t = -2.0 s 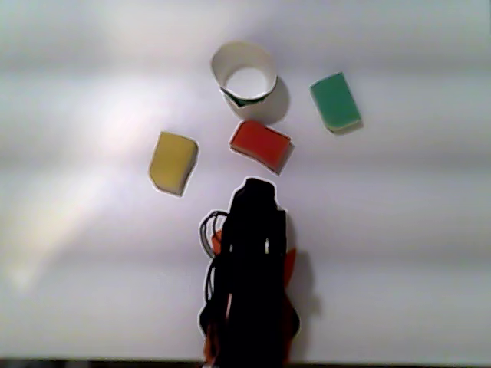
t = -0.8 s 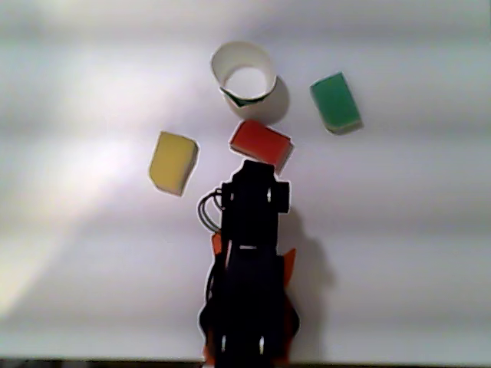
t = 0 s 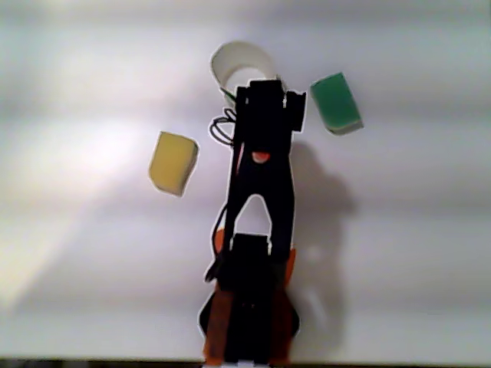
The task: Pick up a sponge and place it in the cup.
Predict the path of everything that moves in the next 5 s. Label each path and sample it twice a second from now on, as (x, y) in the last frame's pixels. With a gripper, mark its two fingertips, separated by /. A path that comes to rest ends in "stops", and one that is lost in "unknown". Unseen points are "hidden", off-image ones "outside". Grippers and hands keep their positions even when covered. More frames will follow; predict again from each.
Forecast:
red sponge: (261, 145) (261, 145) (261, 145) (261, 145) (261, 145) hidden hidden (267, 92) (259, 55) (242, 37) hidden
black robot gripper: (264, 139)/(263, 153) (261, 127)/(259, 164) (264, 124)/(257, 163) (267, 121)/(256, 163) (270, 122)/(256, 159) (270, 130)/(260, 158) (271, 138)/(264, 157) (270, 95)/(265, 114) (262, 46)/(257, 64) (244, 37)/(239, 55) (242, 47)/(236, 70)

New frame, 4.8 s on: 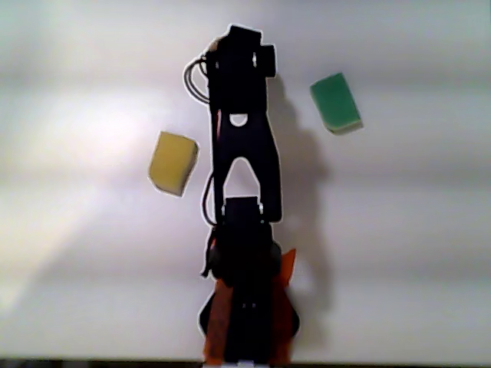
black robot gripper: (242, 54)/(236, 72) (242, 33)/(235, 65) (247, 82)/(239, 111) (251, 131)/(244, 157) (251, 174)/(247, 192) (250, 183)/(247, 196) (250, 190)/(248, 198) (250, 195)/(249, 202) stops

